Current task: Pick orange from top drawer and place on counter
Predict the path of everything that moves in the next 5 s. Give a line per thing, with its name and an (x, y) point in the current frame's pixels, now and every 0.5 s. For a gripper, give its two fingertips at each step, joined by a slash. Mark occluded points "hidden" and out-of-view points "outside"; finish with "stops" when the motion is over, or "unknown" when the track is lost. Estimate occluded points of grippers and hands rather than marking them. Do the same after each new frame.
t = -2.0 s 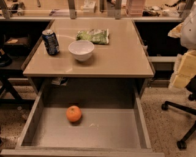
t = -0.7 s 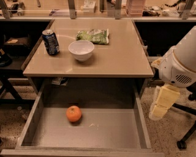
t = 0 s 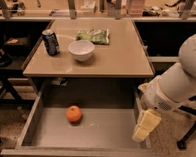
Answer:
robot gripper: (137, 140)/(138, 87) (125, 145)/(128, 93) (121, 147)/(125, 96) (108, 145)/(117, 99) (104, 145)/(114, 100) (92, 144)/(105, 101) (79, 140)/(92, 98) (77, 140)/(91, 98) (73, 140)/(88, 99) (71, 133)/(87, 96) (70, 130)/(87, 95)

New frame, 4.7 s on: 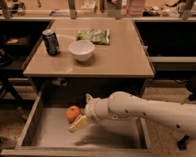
orange: (74, 114) (74, 114) (74, 114) (74, 114) (74, 114) (73, 114) (71, 115) (70, 114) (72, 108) (74, 103) (83, 88)
robot gripper: (70, 131)/(87, 95) (70, 130)/(87, 96) (70, 130)/(88, 96) (65, 133)/(84, 98) (63, 134)/(82, 100) (62, 133)/(79, 103) (64, 128)/(75, 106) (65, 123)/(74, 106) (66, 117)/(75, 101) (67, 112)/(77, 95) (76, 97)/(86, 81)

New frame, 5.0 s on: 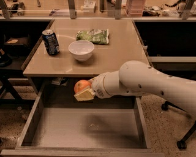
orange: (83, 88) (84, 86) (89, 79) (96, 70) (103, 62) (108, 56) (111, 52) (113, 51) (114, 52) (114, 54) (115, 54)
robot gripper: (76, 97)/(86, 81) (77, 95)/(88, 79) (82, 88)/(93, 72) (90, 79)/(100, 63) (97, 71)/(107, 56) (102, 64)/(112, 51) (106, 59)/(115, 48) (108, 57)/(118, 47) (109, 59)/(118, 48) (109, 60)/(119, 50) (109, 61)/(119, 50)

